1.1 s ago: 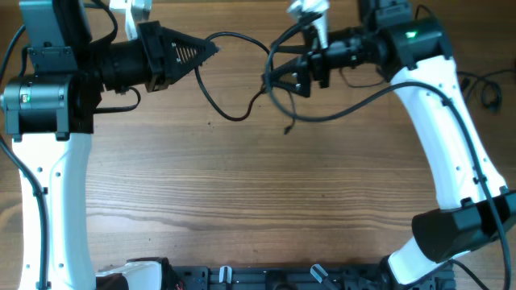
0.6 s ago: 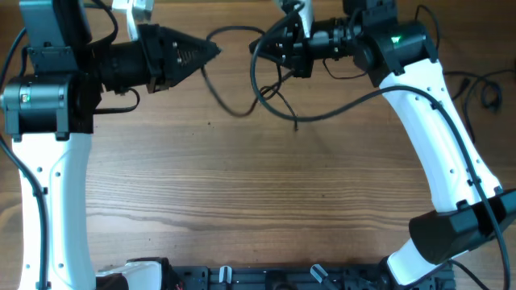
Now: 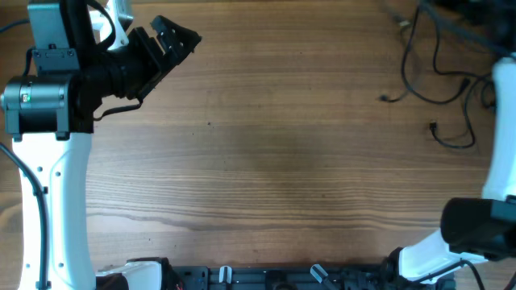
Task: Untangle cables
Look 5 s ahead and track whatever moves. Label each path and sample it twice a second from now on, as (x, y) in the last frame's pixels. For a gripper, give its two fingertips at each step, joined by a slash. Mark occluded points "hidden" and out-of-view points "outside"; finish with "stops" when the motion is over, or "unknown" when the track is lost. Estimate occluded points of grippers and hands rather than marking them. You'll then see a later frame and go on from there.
thin black cable: (401, 55) (456, 119) (482, 153) stops
robot's left gripper: (169, 66)/(197, 38) (168, 68)/(197, 39) (170, 71)/(199, 41) (168, 76)/(197, 46) (168, 76)/(197, 46) (167, 77)/(196, 46) (167, 76)/(196, 46) (167, 76)/(196, 46) (167, 76)/(196, 46) (145, 67)/(185, 45) (137, 119)/(177, 111)
robot's right gripper: outside outside outside (427, 9)/(471, 25) (381, 64)/(426, 69) (375, 90)/(430, 63) (352, 153)/(400, 130) (342, 164)/(384, 143) stops

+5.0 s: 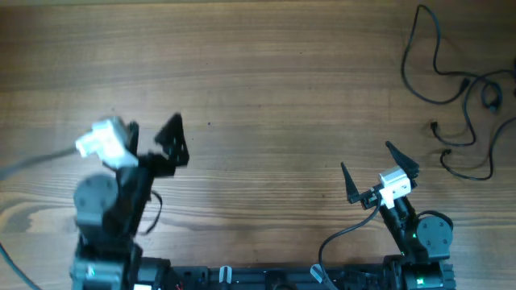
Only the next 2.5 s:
robot's left gripper: (137, 123)/(177, 116) (136, 146)/(173, 140) (144, 153)/(179, 148) (146, 156)/(182, 151) stops

